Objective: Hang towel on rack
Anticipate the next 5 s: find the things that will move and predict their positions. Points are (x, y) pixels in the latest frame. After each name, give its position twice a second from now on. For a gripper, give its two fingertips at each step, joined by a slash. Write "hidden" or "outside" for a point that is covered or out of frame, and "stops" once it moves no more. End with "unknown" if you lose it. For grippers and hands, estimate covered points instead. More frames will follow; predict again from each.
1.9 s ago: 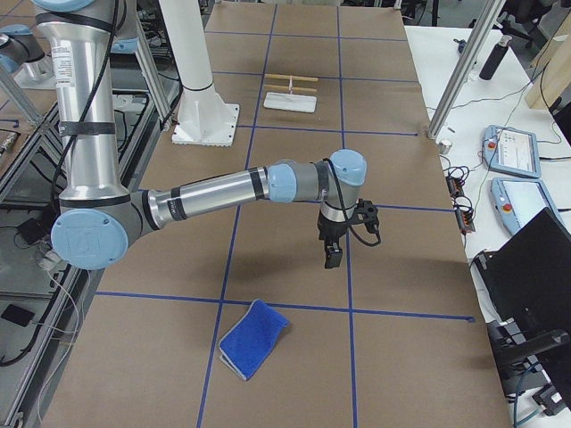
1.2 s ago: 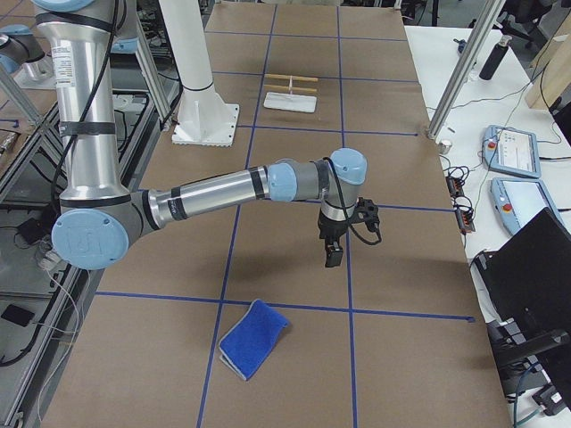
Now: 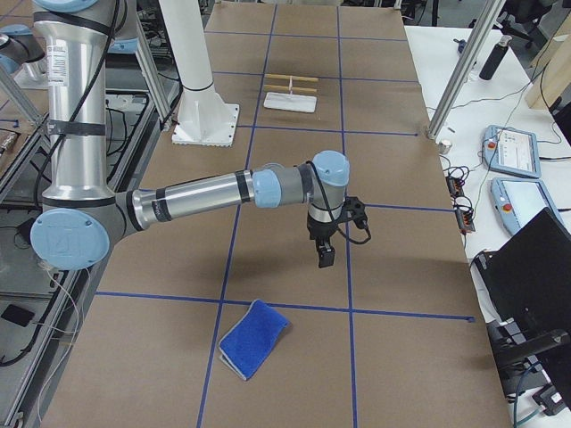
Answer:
blue towel: (252, 339) (252, 339) (252, 339) (254, 338) (258, 336) (271, 320) (297, 282) (323, 236) (348, 183) (345, 145) (338, 116)
robot's left gripper: outside outside outside outside outside outside outside outside outside (351, 11)/(351, 17) (342, 40)/(350, 43)
robot's right gripper: (300, 263)/(309, 289) (289, 301)/(295, 330) (282, 303)/(280, 330) (278, 312)/(276, 331) (279, 321)/(279, 321) (287, 307)/(287, 307) (308, 260)/(308, 260) (341, 198)/(341, 198) (355, 140)/(355, 140) (348, 112)/(348, 112) (340, 96)/(340, 96)

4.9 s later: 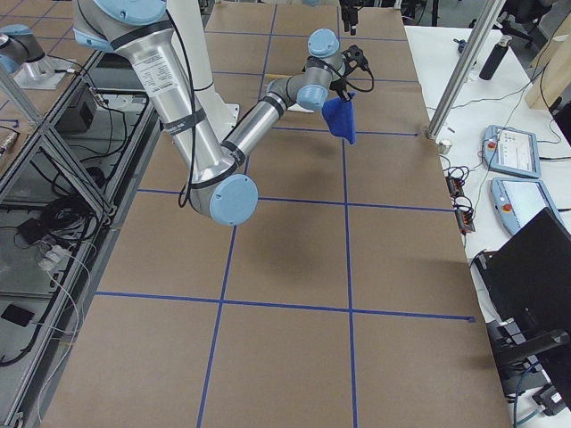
blue towel: (340, 118) (331, 110) (323, 103) (318, 99) (316, 98) (315, 98) (315, 97) (315, 97) (316, 97) (310, 96) (301, 93)
robot's left gripper: (345, 33)/(351, 36) (332, 56)/(343, 59) (323, 67)/(336, 70) (319, 74)/(329, 77) (319, 75)/(327, 77) (318, 77)/(325, 79) (318, 79)/(322, 80) (320, 79)/(320, 79) (320, 79)/(320, 79) (316, 77)/(316, 77) (300, 75)/(301, 75)
robot's right gripper: (343, 98)/(343, 98) (331, 91)/(331, 91) (321, 83)/(321, 83) (319, 79)/(319, 79) (316, 80)/(316, 80) (315, 79)/(315, 79) (316, 78)/(316, 79) (316, 79)/(316, 79) (319, 77)/(323, 81) (326, 80)/(336, 95) (337, 108)/(345, 124)

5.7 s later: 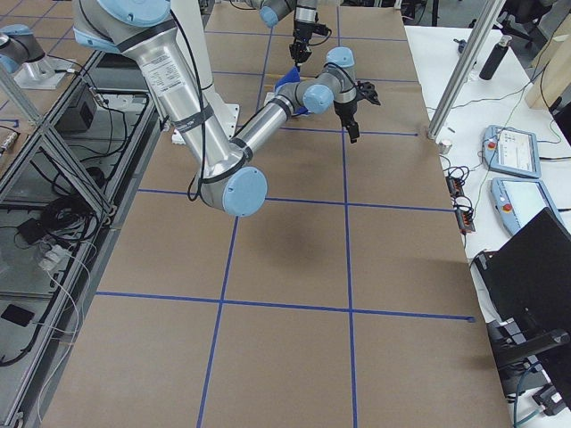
blue towel: (289, 89) (294, 87) (300, 85) (303, 83) (303, 84) stops
robot's left gripper: (299, 71)/(299, 71) (304, 65)/(305, 65) (310, 60)/(310, 60) (312, 63)/(312, 64) (312, 56)/(319, 64) (325, 38)/(326, 49) (339, 9)/(335, 21) outside/(333, 2) outside stops
robot's right gripper: (346, 134)/(355, 149) (348, 140)/(357, 155) (352, 147)/(361, 162) (355, 156)/(365, 172) (364, 169)/(375, 186) (374, 203)/(385, 224) (368, 246)/(380, 271) (358, 271)/(367, 300) (342, 287)/(349, 318) stops

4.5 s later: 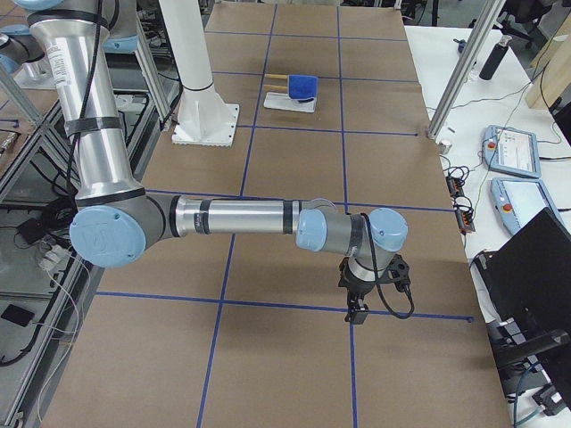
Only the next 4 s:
robot's right gripper: (342, 287)/(349, 318) (342, 287)/(349, 318) (343, 286)/(350, 317) (340, 280)/(347, 311) (334, 279)/(341, 310) (330, 281)/(337, 312) (327, 282)/(334, 313) stops

